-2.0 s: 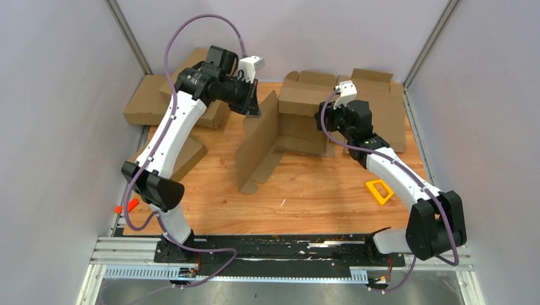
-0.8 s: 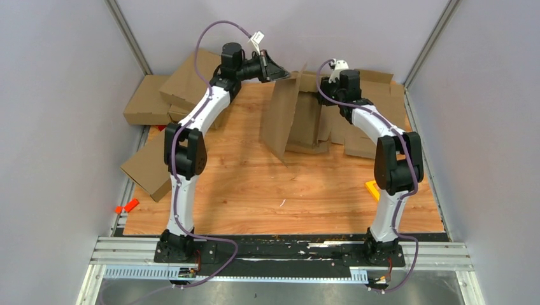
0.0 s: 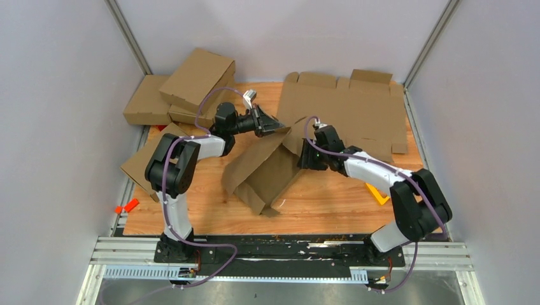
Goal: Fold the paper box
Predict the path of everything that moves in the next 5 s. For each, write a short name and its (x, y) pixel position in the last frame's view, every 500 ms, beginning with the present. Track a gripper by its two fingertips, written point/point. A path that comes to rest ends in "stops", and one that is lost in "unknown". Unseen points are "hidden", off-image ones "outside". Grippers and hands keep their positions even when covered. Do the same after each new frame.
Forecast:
cardboard box being folded: (266, 167) (263, 177) (263, 178) (261, 179) (260, 175) (260, 174) (260, 173) (258, 171) stops
robot's left gripper: (285, 127)/(285, 127) (287, 134)/(288, 134) (286, 140)/(287, 140) (288, 137)/(289, 135) (288, 117)/(293, 110) (248, 96)/(263, 99) (253, 127)/(268, 147) (258, 146)/(260, 150) (257, 136)/(257, 136) (258, 142)/(258, 142) (257, 141)/(257, 141)
robot's right gripper: (299, 163)/(308, 164) (297, 169)/(316, 171) (299, 163)/(317, 162) (290, 167)/(302, 165) (298, 168)/(301, 167) (299, 167)/(302, 167) (298, 170)/(302, 168) (297, 170)/(301, 169) (297, 170)/(302, 169) (294, 166)/(303, 163) (287, 161)/(303, 156)

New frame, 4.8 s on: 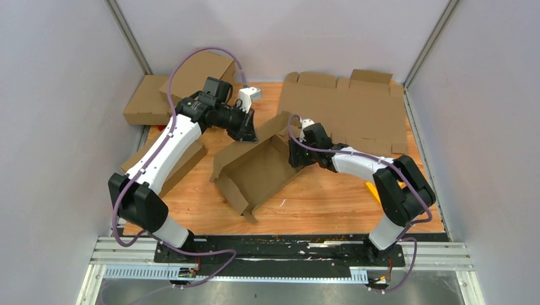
cardboard box being folded: (257, 167) (255, 169) (253, 169) (250, 172) (249, 174) (252, 174) (258, 173) (276, 159) (286, 155) (289, 156) (295, 160)
robot's left gripper: (257, 140)/(257, 140) (258, 142)/(258, 142) (254, 144)/(254, 144) (253, 139)/(260, 144) (254, 140)/(256, 142) (254, 133)/(254, 133) (257, 133)/(257, 133) (234, 110)/(255, 121) (221, 161)/(240, 162) (235, 175)/(251, 174) (242, 176)/(242, 176)
robot's right gripper: (290, 161)/(303, 158) (283, 156)/(296, 151) (288, 151)/(294, 149) (289, 163)/(305, 157) (291, 166)/(311, 161) (293, 161)/(311, 157) (292, 165)/(299, 162) (316, 166)/(317, 166) (328, 171)/(329, 171) (328, 171)/(329, 171) (319, 168)/(337, 169)

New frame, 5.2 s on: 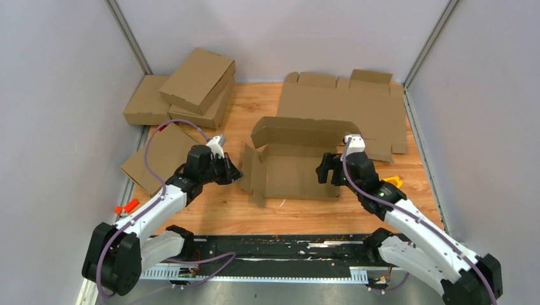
cardboard box being folded: (297, 158) (291, 172) (294, 164) (294, 160) (294, 157) (294, 153) (296, 153) (297, 155) (297, 157) stops
robot's left gripper: (242, 174)/(242, 174) (241, 174)/(241, 174) (241, 178)/(241, 178) (240, 180)/(240, 180) (239, 181)/(250, 183) (246, 201)/(257, 200) (256, 194)/(256, 194) (250, 186)/(250, 186) (245, 183)/(245, 183) (240, 185)/(240, 185) (233, 186)/(233, 186)
robot's right gripper: (317, 169)/(338, 168) (302, 190)/(319, 183) (284, 156)/(303, 149) (291, 135)/(310, 133) (292, 161)/(310, 156) (283, 180)/(298, 174) (283, 182)/(289, 179) (281, 180)/(285, 178) (279, 181)/(283, 179) stops

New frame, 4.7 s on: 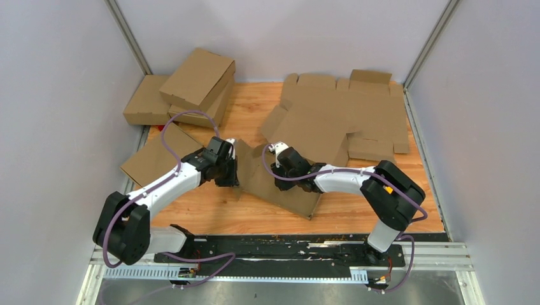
cardboard box being folded: (295, 158) (293, 158) (293, 158) (293, 158) (294, 158) (299, 158) (304, 158) stops
robot's left gripper: (237, 184)/(237, 184) (227, 186)/(239, 186) (240, 185)/(242, 184) (240, 181)/(243, 180) (199, 164)/(215, 158) (209, 174)/(221, 167) (216, 166)/(228, 162) (228, 164)/(238, 162) (242, 167)/(245, 166) (252, 169)/(258, 169) (248, 165)/(258, 166)
robot's right gripper: (277, 183)/(280, 181) (277, 183)/(280, 181) (277, 184)/(280, 182) (263, 194)/(277, 180) (230, 202)/(243, 181) (237, 194)/(251, 180) (243, 184)/(256, 178) (253, 179)/(265, 175) (259, 180)/(268, 176) (265, 183)/(273, 179) (270, 188)/(278, 184)

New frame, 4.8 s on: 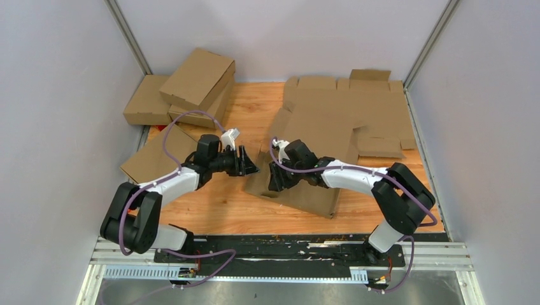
robot's left gripper: (252, 170)/(259, 170) (232, 159)/(243, 157) (245, 171)/(245, 171) (261, 167)/(261, 167) (266, 170)/(267, 170) (265, 176)/(272, 176) (268, 173)/(277, 173) (266, 173)/(276, 174) (268, 176)/(277, 178) (265, 177)/(265, 177) (262, 173)/(264, 173)
robot's right gripper: (270, 187)/(277, 183) (270, 187)/(277, 183) (270, 186)/(277, 183) (274, 191)/(282, 187) (294, 176)/(305, 173) (302, 185)/(312, 184) (301, 183)/(310, 182) (300, 183)/(309, 182) stops

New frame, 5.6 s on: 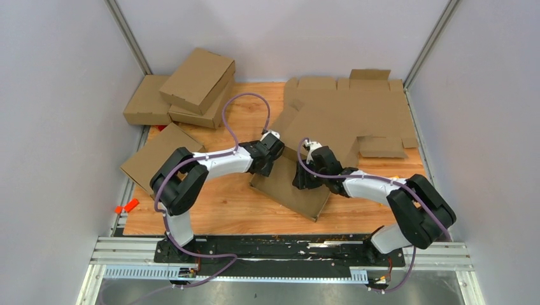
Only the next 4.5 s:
cardboard box being folded: (306, 160) (306, 160) (303, 160) (294, 159) (294, 159) (294, 159) (289, 156) (285, 160) (283, 164) (283, 164)
robot's left gripper: (252, 166)/(264, 170) (261, 157)/(271, 161) (269, 155)/(269, 155) (242, 165)/(257, 168) (228, 137)/(247, 133) (255, 122)/(263, 120) (256, 124)/(256, 124) (247, 127)/(247, 127) stops
robot's right gripper: (293, 183)/(302, 182) (293, 183)/(302, 181) (293, 183)/(302, 181) (291, 173)/(311, 168) (340, 140)/(359, 151) (331, 142)/(342, 157) (315, 137)/(329, 144) (325, 135)/(335, 138) (322, 139)/(330, 140) (320, 131)/(325, 132)

